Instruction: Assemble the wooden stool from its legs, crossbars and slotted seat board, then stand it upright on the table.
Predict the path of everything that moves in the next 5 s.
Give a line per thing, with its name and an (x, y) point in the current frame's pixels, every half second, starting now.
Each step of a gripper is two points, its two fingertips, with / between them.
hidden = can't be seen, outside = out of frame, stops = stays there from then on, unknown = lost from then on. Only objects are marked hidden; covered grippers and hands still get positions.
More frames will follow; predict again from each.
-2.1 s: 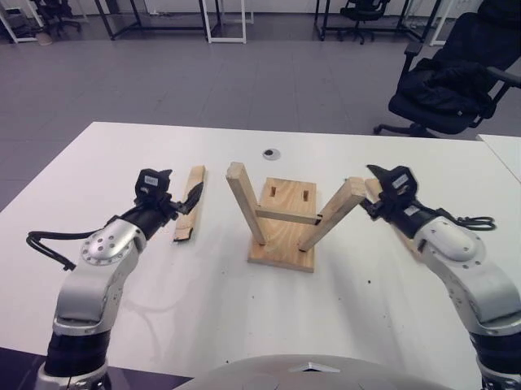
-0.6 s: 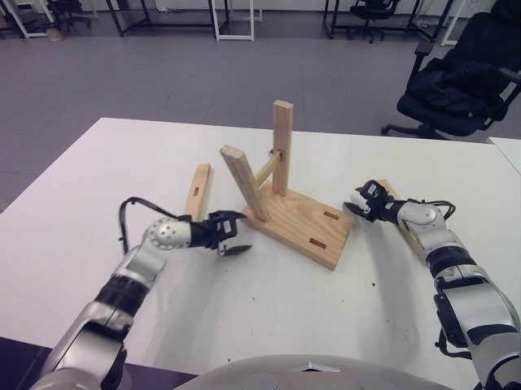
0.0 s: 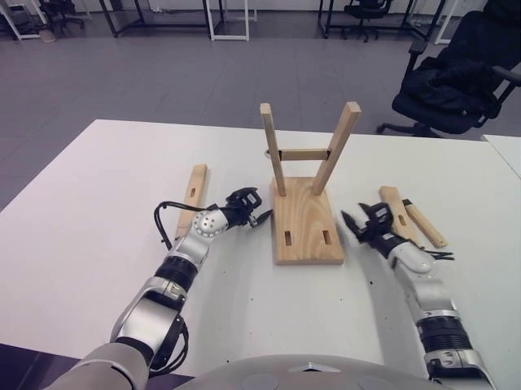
slotted wooden leg: (190, 202) (190, 202) (190, 202) (190, 202) (190, 202) (190, 202) (181, 202) (179, 202) (177, 202) (174, 201) (173, 199)
short wooden crossbar: (425, 223) (425, 223) (426, 221) (389, 122) (287, 134) (212, 143) (176, 164) (161, 174) stops
left gripper: (257, 189)/(273, 210) (239, 190)/(259, 207) (247, 187)/(268, 204) (271, 132)/(287, 132) (263, 104)/(275, 104) (186, 115)/(199, 121) (153, 145)/(165, 147) (141, 158)/(151, 159) (149, 160)/(157, 163) (151, 173)/(166, 176) (153, 187)/(173, 189)
right gripper: (358, 203)/(341, 211) (431, 210)/(411, 216) (437, 224)/(420, 227) (406, 135)/(390, 145) (309, 141)/(295, 157) (313, 151)/(292, 175) (320, 171)/(300, 190) (323, 179)/(303, 196) (323, 177)/(304, 195) (323, 173)/(304, 191) (321, 169)/(302, 188)

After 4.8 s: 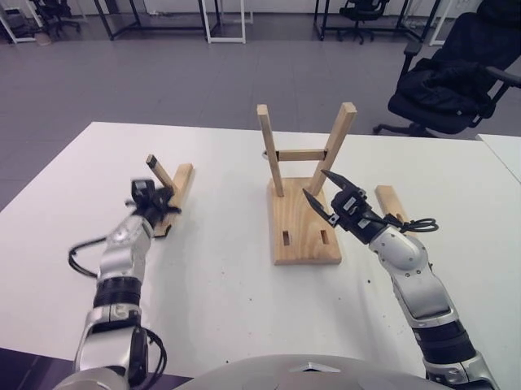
slotted wooden leg: (173, 200) (174, 197) (188, 166) (243, 79) (301, 126) (341, 162) (351, 179) (362, 196) (366, 195) (366, 196) (378, 193)
short wooden crossbar: (162, 173) (163, 173) (166, 151) (181, 68) (262, 110) (312, 147) (315, 175) (319, 202) (324, 204) (322, 207) (337, 201)
left gripper: (149, 184)/(171, 188) (157, 194)/(176, 194) (166, 189)/(186, 193) (203, 121)/(231, 135) (236, 149)/(258, 171) (253, 169)/(272, 196) (247, 177)/(267, 205) (240, 184)/(263, 214) (242, 180)/(265, 211) (239, 170)/(265, 198) (238, 165)/(266, 193)
right gripper: (322, 170)/(303, 188) (320, 169)/(301, 188) (316, 145)/(296, 158) (318, 46)/(296, 40) (359, 92)/(342, 87) (384, 127)/(368, 122) (383, 143)/(366, 138) (383, 158)/(365, 154) (389, 158)/(370, 153) (387, 160)/(368, 155) (399, 155)/(382, 151)

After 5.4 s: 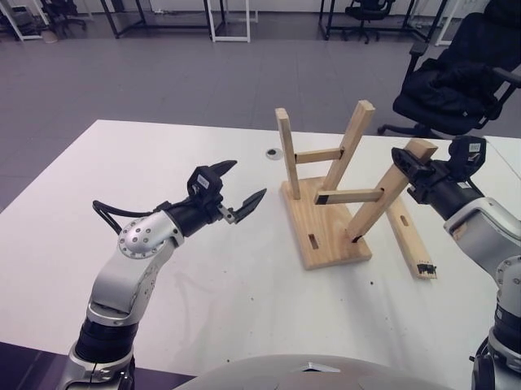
wooden seat board with two legs: (325, 197) (326, 199) (314, 194) (312, 191) stops
slotted wooden leg: (388, 191) (389, 204) (374, 195) (370, 191) stops
slotted wooden leg: (406, 230) (406, 230) (406, 230) (406, 230) (406, 230) (406, 230) (406, 229) (368, 121) (323, 56) (275, 81) (230, 126)
short wooden crossbar: (349, 197) (345, 214) (332, 206) (328, 204) stops
left gripper: (237, 162)/(266, 188) (237, 159)/(266, 187) (237, 159)/(266, 187) (237, 159)/(266, 187) (236, 159)/(265, 186) (238, 161)/(266, 187) (240, 154)/(268, 182) (264, 60)/(286, 72) (265, 0)/(282, 0) (236, 24)/(252, 25) (209, 77)/(222, 78)
right gripper: (409, 150)/(392, 148) (411, 172)/(393, 168) (393, 164)/(376, 160) (381, 161)/(356, 162) (416, 121)/(376, 122) (424, 219)/(388, 215) (421, 231)/(395, 231) (394, 132)/(366, 148) (362, 70)/(332, 97) (403, 60)/(372, 81) (453, 75)/(422, 86)

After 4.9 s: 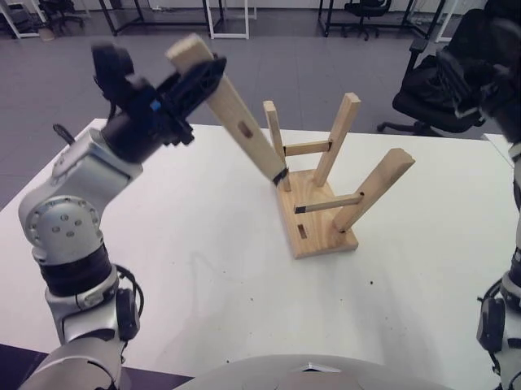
wooden seat board with two legs: (311, 189) (311, 189) (296, 186) (296, 187) (296, 188) (296, 186) (294, 185) stops
slotted wooden leg: (370, 190) (369, 190) (334, 194) (334, 194) (334, 195) (335, 194) (334, 192) (335, 191) (336, 192) (328, 193) (330, 193)
slotted wooden leg: (230, 110) (230, 191) (224, 191) (237, 185) (247, 183) (251, 180) (251, 181) (255, 181) (253, 180) (246, 180) (248, 180)
short wooden crossbar: (326, 203) (326, 203) (291, 197) (291, 197) (291, 197) (292, 194) (291, 192) (291, 192) (292, 192) (286, 193) (287, 193)
left gripper: (212, 56)/(225, 58) (196, 161)/(207, 156) (191, 162)/(200, 158) (213, 152)/(225, 148) (228, 150)/(240, 145) (235, 146)/(247, 141) (236, 147)/(248, 143) (241, 149)/(253, 145) (241, 154)/(260, 151) (230, 128)/(259, 131) (229, 59)/(261, 69)
right gripper: (472, 41)/(439, 51) (378, 212)/(354, 225) (339, 222)/(321, 241) (350, 205)/(329, 226) (378, 165)/(351, 187) (290, 156)/(289, 183) (274, 173)/(279, 190) (282, 146)/(285, 161) (338, 68)/(327, 83) (364, 77)/(345, 83) (388, 65)/(367, 68)

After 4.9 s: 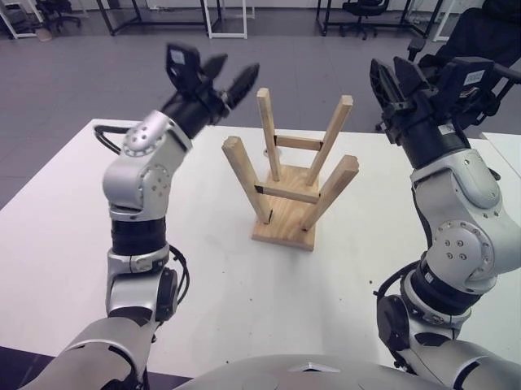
wooden seat board with two legs: (291, 183) (296, 186) (295, 183) (308, 189) (312, 191) (312, 191) (306, 192) (291, 191) (282, 210) (283, 210) (301, 214)
slotted wooden leg: (329, 193) (332, 195) (333, 194) (366, 195) (376, 195) (374, 195) (359, 201) (333, 210) (256, 231) (256, 231) (239, 219)
slotted wooden leg: (247, 180) (254, 180) (253, 180) (285, 198) (295, 201) (294, 201) (276, 197) (253, 185) (214, 180) (214, 180) (242, 165)
short wooden crossbar: (287, 193) (291, 194) (291, 194) (323, 203) (334, 205) (333, 205) (316, 207) (290, 205) (233, 206) (233, 206) (244, 189)
left gripper: (226, 54)/(258, 64) (240, 75)/(271, 91) (198, 107)/(231, 111) (209, 142)/(241, 144) (234, 160)/(266, 165) (225, 176)/(260, 177) (227, 153)/(263, 157) (209, 136)/(244, 139) (123, 168)/(156, 170) (179, 227)/(200, 243) (184, 206)/(208, 218)
right gripper: (395, 57)/(373, 59) (360, 97)/(342, 101) (299, 108)/(281, 121) (320, 128)/(303, 139) (334, 140)/(317, 146) (452, 41)/(425, 46) (393, 160)/(375, 162) (358, 166)/(343, 174) (278, 179)/(267, 200) (360, 140)/(348, 153) (376, 174)/(366, 188)

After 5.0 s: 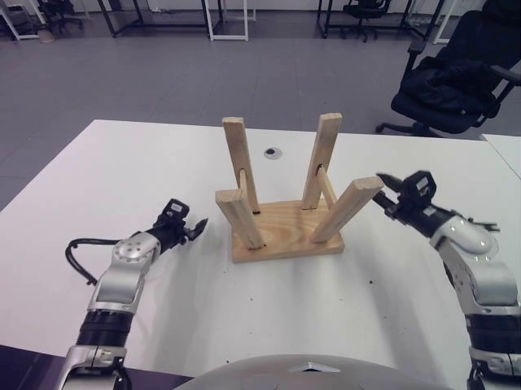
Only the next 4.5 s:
wooden seat board with two legs: (301, 214) (299, 215) (299, 216) (303, 213) (308, 224) (309, 233) (308, 233) (316, 206) (317, 185) (311, 176)
slotted wooden leg: (239, 219) (235, 216) (234, 214) (238, 191) (247, 181) (252, 185) (251, 185) (253, 154) hidden hidden
slotted wooden leg: (242, 165) (243, 164) (245, 164) (250, 164) (255, 198) (256, 220) (255, 220) hidden (250, 226) (249, 221)
short wooden crossbar: (244, 189) (243, 188) (244, 188) (247, 177) (254, 187) (258, 199) (258, 199) hidden hidden hidden
left gripper: (184, 206)/(208, 218) (201, 228)/(223, 243) (206, 231)/(227, 247) (205, 225)/(225, 241) (203, 227)/(220, 250) (217, 233)/(226, 263) (233, 240)/(237, 262) (233, 207)/(238, 221) (232, 172)/(237, 175) (231, 162)/(235, 155)
right gripper: (376, 174)/(366, 188) (357, 219)/(349, 231) (352, 237)/(343, 247) (357, 236)/(349, 246) (370, 242)/(363, 256) (366, 242)/(361, 264) (354, 247)/(349, 267) (380, 219)/(374, 234) (402, 188)/(397, 190) (402, 175)/(396, 168)

